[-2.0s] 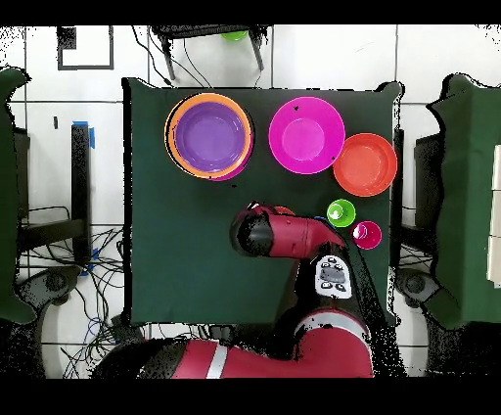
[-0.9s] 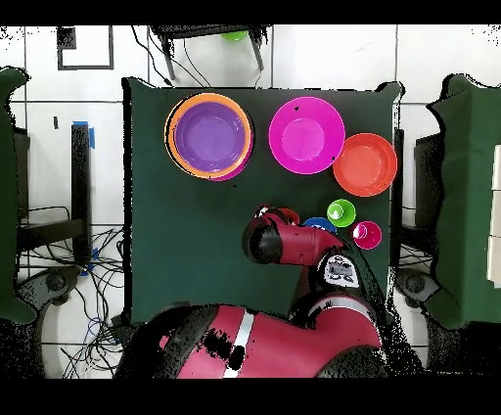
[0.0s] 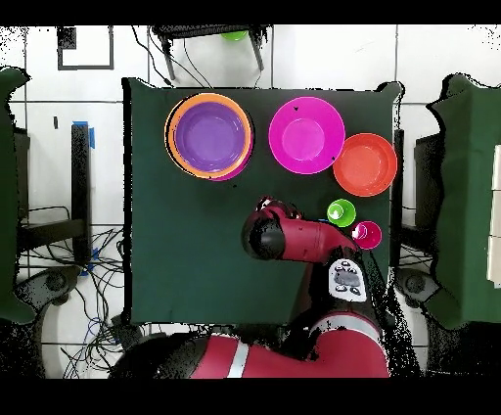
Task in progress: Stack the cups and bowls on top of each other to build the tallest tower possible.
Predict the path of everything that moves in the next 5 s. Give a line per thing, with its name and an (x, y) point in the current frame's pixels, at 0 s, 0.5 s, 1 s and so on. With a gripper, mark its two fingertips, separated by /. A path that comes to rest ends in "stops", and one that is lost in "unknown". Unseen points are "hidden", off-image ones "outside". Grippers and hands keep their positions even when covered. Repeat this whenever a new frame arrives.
small red bowl: (283, 227) (283, 227) (283, 227) (284, 228) (285, 229) (286, 229) (287, 226) (280, 223) (271, 220) (254, 215) (242, 192)
gripper: (278, 200)/(291, 207) (276, 198)/(289, 205) (271, 208)/(284, 214) (267, 215)/(279, 222) (265, 214)/(277, 221) (270, 217)/(270, 217) (270, 217)/(270, 217) (261, 213)/(261, 213) (251, 209)/(251, 209) (236, 204)/(236, 204) (222, 181)/(222, 181)

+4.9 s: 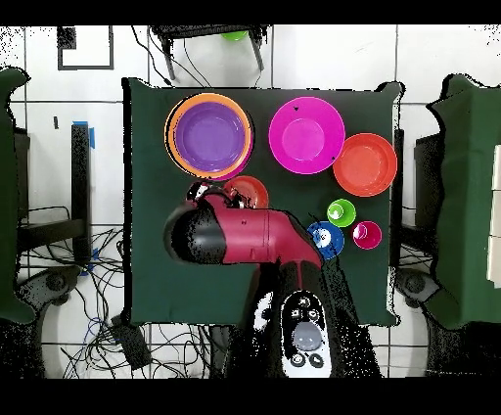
small red bowl: (246, 199) (227, 163) (208, 129) (198, 107) (198, 111) (200, 127) (201, 132) (205, 136) (209, 138) stops
gripper: (225, 186)/(225, 186) (205, 151)/(205, 151) (181, 116)/(181, 116) (167, 93)/(167, 93) (172, 101)/(172, 101) (178, 117)/(178, 117) (181, 122)/(181, 122) (185, 127)/(185, 127) stops

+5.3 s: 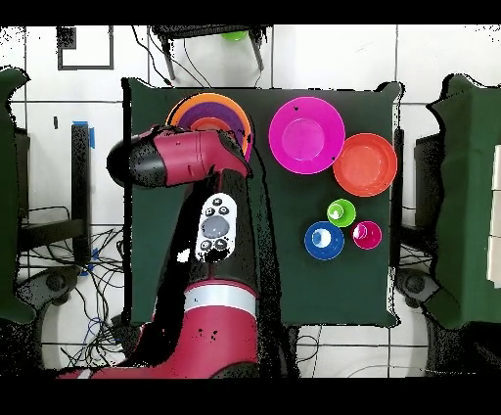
gripper: (189, 131)/(189, 131) (182, 132)/(196, 136) (179, 129)/(195, 133) (176, 123)/(193, 128) (172, 105)/(190, 111) (196, 93)/(213, 101) (226, 95)/(242, 103) (236, 95)/(252, 103) (250, 94)/(264, 102) (263, 102)/(276, 110) (269, 114)/(282, 122)

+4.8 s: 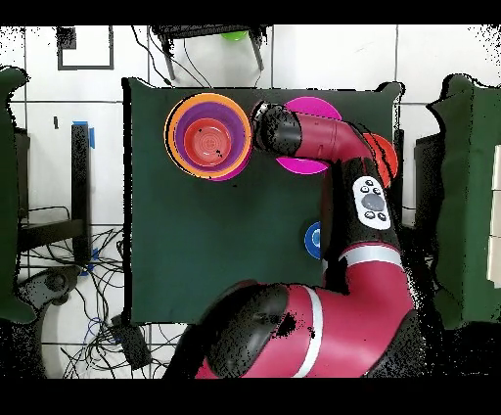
large magenta bowl: (307, 135) (307, 134) (307, 129) (306, 124) (296, 126) (290, 126) (293, 125) (297, 123) (314, 120) (338, 116) (323, 102)
gripper: (268, 110)/(281, 117) (266, 122)/(279, 129) (275, 116)/(279, 118) (279, 111)/(280, 112) (273, 106)/(274, 106) (264, 109)/(264, 109) (265, 105)/(265, 105) (268, 106)/(268, 106) (282, 102)/(282, 102) (304, 94)/(304, 94) (294, 75)/(294, 75)

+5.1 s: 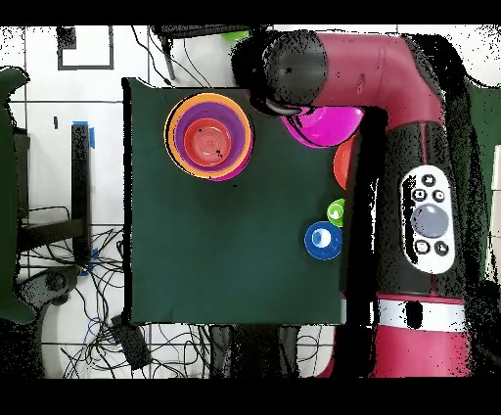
large magenta bowl: (321, 100) (276, 87) (221, 89) (189, 109) (184, 129) (186, 146) (189, 158) (207, 175) (207, 176) (194, 169) (189, 163)
gripper: (287, 71)/(287, 71) (231, 60)/(231, 60) (174, 73)/(174, 73) (139, 101)/(139, 101) (137, 121)/(137, 121) (138, 131)/(138, 131) (151, 141)/(151, 141) (175, 161)/(175, 161) (175, 162)/(175, 162) (164, 156)/(164, 156) (157, 146)/(157, 146)

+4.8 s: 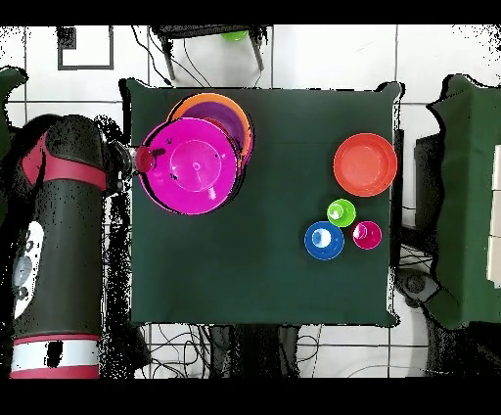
large magenta bowl: (189, 166) (188, 155) (190, 149) (195, 147) (198, 147) (197, 145) (197, 143) (199, 142) (202, 141) stops
gripper: (159, 149)/(159, 149) (156, 138)/(156, 138) (160, 132)/(160, 132) (166, 133)/(166, 133) (170, 135)/(170, 135) (168, 131)/(168, 131) (166, 128)/(166, 128) (170, 128)/(170, 128) (173, 127)/(173, 127) stops

